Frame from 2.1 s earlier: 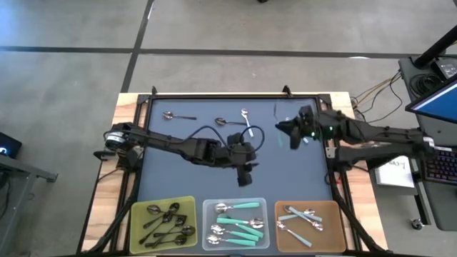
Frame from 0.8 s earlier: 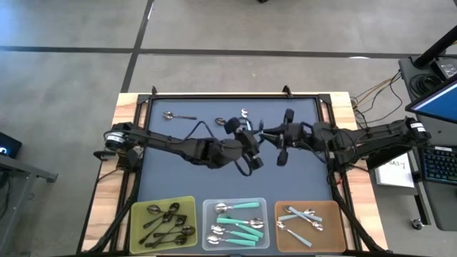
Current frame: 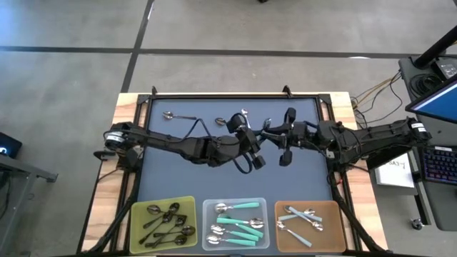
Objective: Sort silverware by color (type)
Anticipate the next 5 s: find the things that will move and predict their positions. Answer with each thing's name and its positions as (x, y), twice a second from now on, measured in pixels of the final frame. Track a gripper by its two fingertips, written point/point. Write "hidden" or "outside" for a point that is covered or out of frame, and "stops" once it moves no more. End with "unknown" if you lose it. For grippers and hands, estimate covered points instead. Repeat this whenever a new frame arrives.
spoon with mint green handle: (260, 135) (258, 146) (243, 183) (236, 219) (240, 214) stops
spoon with light blue handle: hidden (297, 131) (297, 131) (297, 131) (297, 131) (297, 131) (297, 131) (294, 134) (291, 151) (301, 195) (303, 212)
robot's left gripper: (267, 131)/(268, 133) (261, 145)/(262, 147) (243, 190)/(243, 192) (230, 221)/(229, 225) (235, 216)/(234, 221) (237, 207)/(236, 211) (238, 197)/(238, 201) (239, 193)/(238, 197) (241, 193)/(240, 197) (241, 197)/(240, 201) (243, 197)/(242, 202)
robot's right gripper: (261, 132)/(261, 131) (269, 137)/(271, 129) (290, 145)/(294, 140) (297, 150)/(301, 147) (295, 146)/(300, 143) (297, 138)/(303, 136) (297, 140)/(302, 138) (299, 139)/(300, 139) (288, 154)/(289, 154) (306, 198)/(306, 197) (316, 213)/(316, 210)

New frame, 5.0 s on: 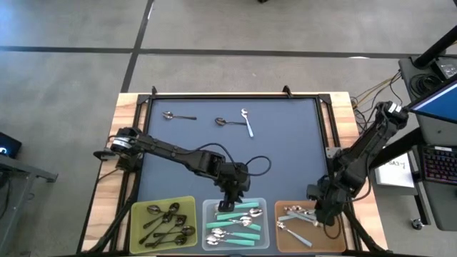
spoon with light blue handle: (248, 123) (248, 123) (248, 123) (248, 123) (249, 122) (250, 121) (252, 119) (264, 140) (283, 176) (300, 205) (302, 208)
robot's left gripper: (243, 197)/(242, 202) (243, 199)/(242, 203) (233, 185)/(232, 189) (221, 156)/(219, 160) (208, 145)/(206, 148) (204, 140)/(203, 143) (206, 138)/(205, 142) (217, 143)/(215, 147) (233, 166)/(232, 170) (237, 179)/(237, 184) (238, 176)/(237, 181)
robot's right gripper: (316, 213)/(316, 210) (304, 206)/(305, 201) (281, 166)/(283, 162) (262, 141)/(265, 139) (251, 134)/(254, 132) (249, 131)/(252, 129) (254, 129)/(255, 129) (265, 143)/(265, 142) (295, 182)/(296, 181) (309, 208)/(310, 206) (308, 210)/(309, 205)

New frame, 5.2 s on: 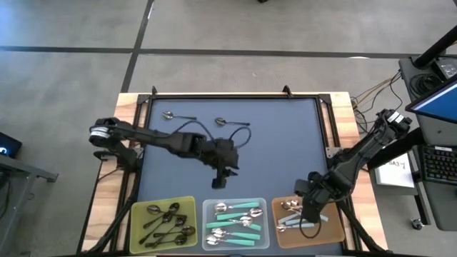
robot's left gripper: (239, 169)/(238, 174) (237, 142)/(236, 146) (231, 132)/(230, 136) (232, 121)/(233, 124) (232, 117)/(233, 120) (229, 118)/(230, 121) (224, 118)/(225, 121) (222, 121)/(223, 124) (215, 123)/(216, 126) (213, 124)/(215, 128) (222, 123)/(223, 126)
robot's right gripper: (304, 206)/(305, 201) (290, 188)/(292, 185) (283, 164)/(286, 161) (284, 148)/(287, 145) (288, 139)/(290, 135) stops

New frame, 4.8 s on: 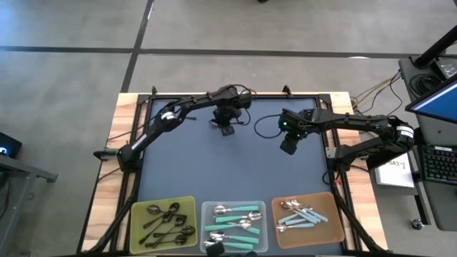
black spoon: (226, 123) (226, 123) (226, 123) (226, 123) (222, 125) (218, 129) (216, 132) stops
robot's left gripper: (217, 123)/(219, 127) (226, 123)/(227, 126) (224, 122)/(226, 125) (223, 119)/(225, 122) (216, 123)/(216, 124) (207, 131)/(207, 131) (222, 140)/(222, 140) (214, 145)/(215, 145) (215, 138)/(216, 140) (215, 133)/(216, 138) (217, 132)/(218, 137)

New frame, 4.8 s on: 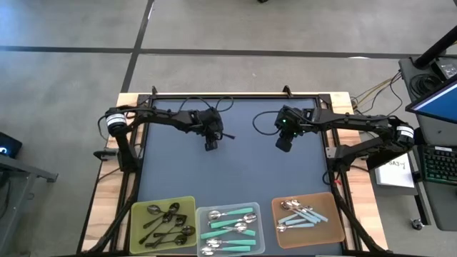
black spoon: (218, 133) (219, 132) (219, 132) (219, 132) (213, 138) (205, 145) (201, 149) (200, 148) (200, 147) (206, 161) (169, 208)
robot's left gripper: (217, 132)/(218, 136) (218, 130)/(219, 135) (218, 128)/(219, 132) (213, 129)/(214, 133) (206, 134)/(206, 134) (193, 154)/(193, 154) (199, 148)/(199, 148) (199, 148)/(200, 152) (201, 148)/(201, 148) (208, 161)/(208, 161) (166, 222)/(166, 222)

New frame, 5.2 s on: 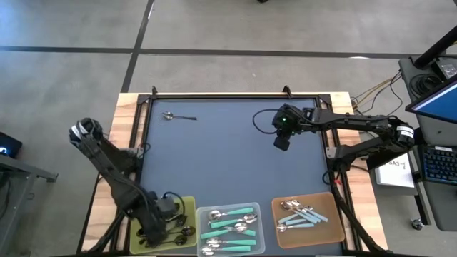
black spoon: (155, 227) (167, 231) (169, 229) (169, 229) (169, 229) (169, 229) (169, 229) (169, 227) (169, 226) (169, 224) (169, 222)
robot's left gripper: (161, 226)/(161, 226) (172, 226)/(173, 229) (175, 166)/(178, 169) (194, 142)/(196, 145) (192, 128)/(194, 130) (186, 117)/(191, 121) (180, 118)/(184, 123) (179, 115)/(183, 119) (178, 113)/(182, 117) (177, 111)/(179, 116) (173, 115)/(176, 120)
robot's right gripper: (276, 132)/(277, 128) (281, 120)/(283, 117) stops

